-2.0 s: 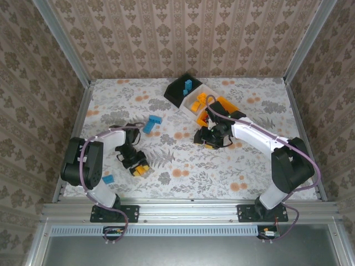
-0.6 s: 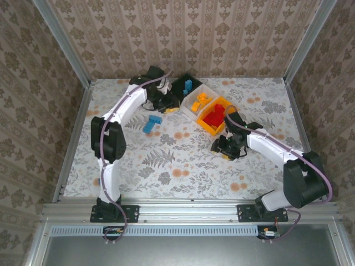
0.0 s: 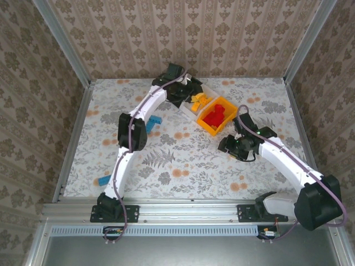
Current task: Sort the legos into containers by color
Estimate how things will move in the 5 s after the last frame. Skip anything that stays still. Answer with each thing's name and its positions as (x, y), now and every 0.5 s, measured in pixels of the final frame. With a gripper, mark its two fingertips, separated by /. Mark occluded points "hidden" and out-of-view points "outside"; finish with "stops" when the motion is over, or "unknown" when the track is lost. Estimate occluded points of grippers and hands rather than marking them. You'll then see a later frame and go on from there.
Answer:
blue lego brick: (149, 127) (149, 127) (149, 127) (149, 127) (149, 127) (149, 127) (148, 127) (147, 127) (155, 115) (170, 96) (179, 86)
robot's left gripper: (200, 98)/(203, 94) (202, 97)/(206, 92) (201, 98)/(206, 91) (198, 101)/(203, 94) (168, 102)/(179, 100) (135, 133)/(147, 132) (141, 126)/(152, 128) (145, 127)/(153, 128) (146, 136)/(151, 136) (163, 115)/(167, 112) (180, 83)/(182, 79)
robot's right gripper: (221, 149)/(230, 154) (225, 150)/(234, 155) (225, 150)/(234, 155) (224, 151)/(234, 156) (218, 149)/(227, 154) (208, 148)/(217, 152) (207, 147)/(216, 152) (209, 147)/(218, 151) (210, 146)/(219, 151) (217, 143)/(226, 148) (220, 147)/(229, 152)

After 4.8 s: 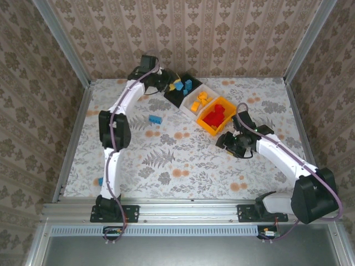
robot's left gripper: (176, 85)/(179, 81) (180, 89)/(182, 84) (179, 90)/(182, 82) (163, 95)/(171, 88) (139, 119)/(153, 117) (128, 144)/(141, 137) (124, 150)/(136, 141) (124, 151)/(136, 141) (125, 152)/(136, 142) (124, 143)/(136, 135) (140, 116)/(152, 123)
robot's right gripper: (219, 146)/(227, 151) (223, 148)/(232, 154) (224, 148)/(232, 154) (222, 148)/(231, 154) (196, 137)/(206, 138) (162, 124)/(168, 118) (153, 127)/(158, 120) (154, 123)/(156, 120) (156, 125)/(157, 125) (162, 124)/(162, 124) (178, 114)/(186, 112)

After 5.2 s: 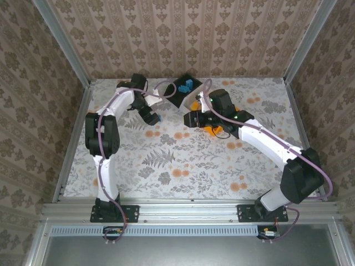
blue lego brick: (155, 119) (156, 118) (157, 117) (159, 110) (166, 95) (172, 79) (176, 86) (179, 92) (181, 96) stops
robot's left gripper: (146, 109)/(155, 122) (148, 114)/(154, 124) (156, 116)/(158, 120) (162, 120)/(164, 122) (162, 103)/(165, 103) (173, 77)/(175, 75) (178, 81)/(181, 79) (177, 82)/(184, 76) (175, 82)/(185, 74) (166, 68)/(179, 64) (144, 83)/(158, 79)
robot's right gripper: (184, 119)/(192, 118) (187, 122)/(196, 121) (189, 123)/(198, 122) (194, 126)/(203, 125) (205, 129)/(214, 130) (214, 129)/(223, 131) (221, 130)/(230, 131) (223, 132)/(232, 134) (224, 133)/(233, 135) (219, 131)/(232, 133) (217, 126)/(233, 126)

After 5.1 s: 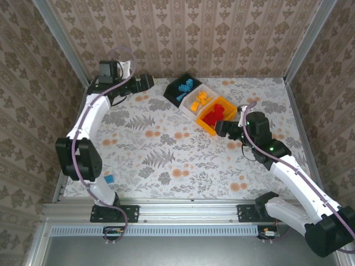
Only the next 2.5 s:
robot's left gripper: (139, 85)/(154, 82) (110, 109)/(131, 106) (90, 130)/(111, 123) (89, 135)/(108, 127) (98, 129)/(117, 125) (103, 129)/(123, 127)
robot's right gripper: (218, 123)/(234, 123) (238, 104)/(255, 108) (249, 116)/(266, 120) (243, 117)/(259, 119) (241, 117)/(259, 119) (238, 124)/(256, 125)

